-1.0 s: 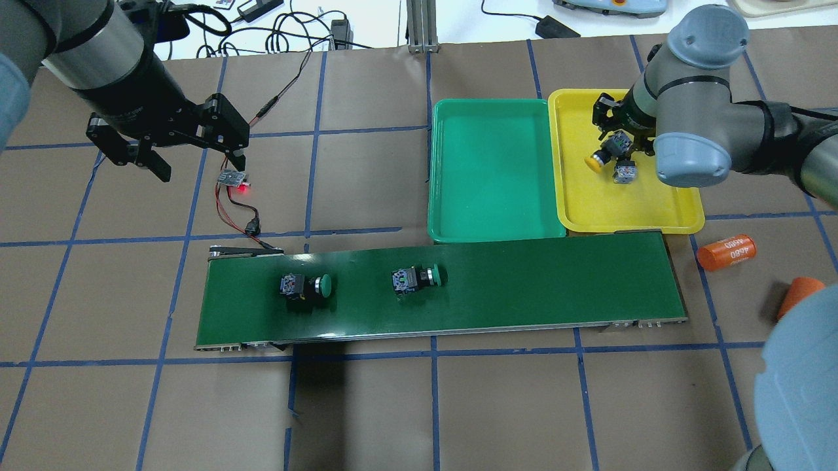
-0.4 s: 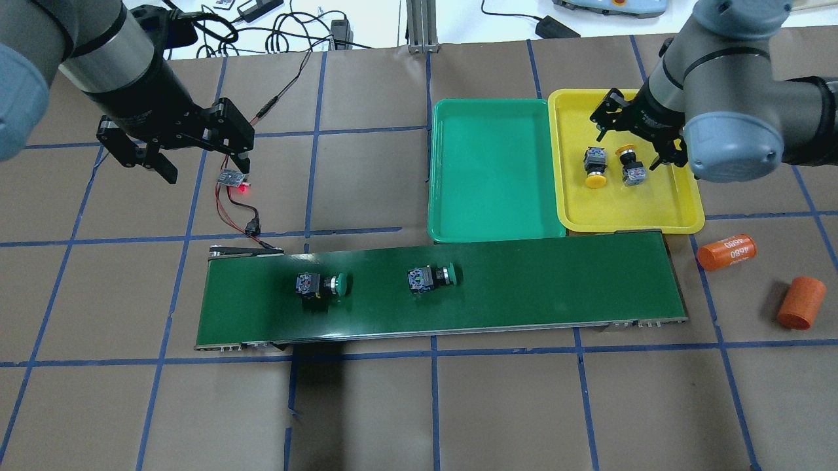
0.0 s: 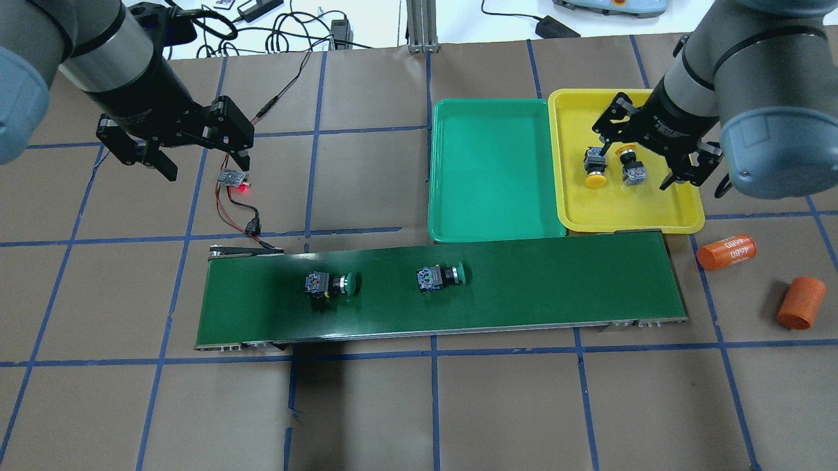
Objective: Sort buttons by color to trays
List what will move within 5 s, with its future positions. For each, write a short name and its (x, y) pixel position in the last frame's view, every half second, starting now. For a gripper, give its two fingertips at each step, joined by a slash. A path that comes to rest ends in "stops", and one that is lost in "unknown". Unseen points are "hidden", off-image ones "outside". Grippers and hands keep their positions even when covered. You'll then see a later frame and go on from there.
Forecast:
green push button: (441, 276) (450, 275) (459, 275) (472, 274) (484, 274) (494, 271) (494, 241) (490, 201) (492, 184) hidden (494, 167)
green push button: (330, 284) (339, 283) (348, 283) (360, 282) (373, 282) (384, 281) (395, 280) (407, 280) (419, 279) (430, 278) (441, 277)
robot's left gripper: (179, 175)/(245, 166) (180, 174)/(246, 165) (181, 169)/(247, 160) (181, 164)/(247, 155) (181, 165)/(247, 155) (182, 165)/(248, 156) (181, 165)/(247, 155) (179, 163)/(245, 153) stops
robot's right gripper: (607, 151)/(661, 182) (543, 194)/(587, 233) (515, 211)/(551, 253) (486, 222)/(517, 261) (487, 243)/(517, 282) (489, 251)/(515, 288) (493, 242)/(506, 258) (484, 170)/(496, 188) (485, 157)/(505, 187) (492, 194)/(522, 235) (480, 228)/(505, 271)

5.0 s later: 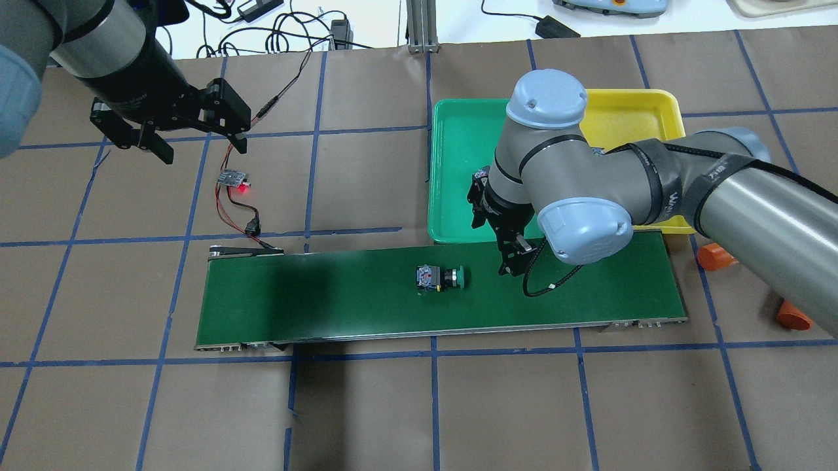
green push button: (440, 277) (452, 277) (462, 276) (467, 276) (464, 235) (474, 214) (486, 196) stops
robot's right gripper: (481, 227)/(505, 269) (476, 243)/(500, 285) (472, 256)/(496, 297) (474, 264)/(492, 294) (472, 230)/(484, 247) (487, 162)/(495, 173) (501, 138)/(518, 162) (515, 162)/(563, 189) (542, 206)/(604, 213) (599, 236)/(667, 231) (621, 213)/(696, 208)

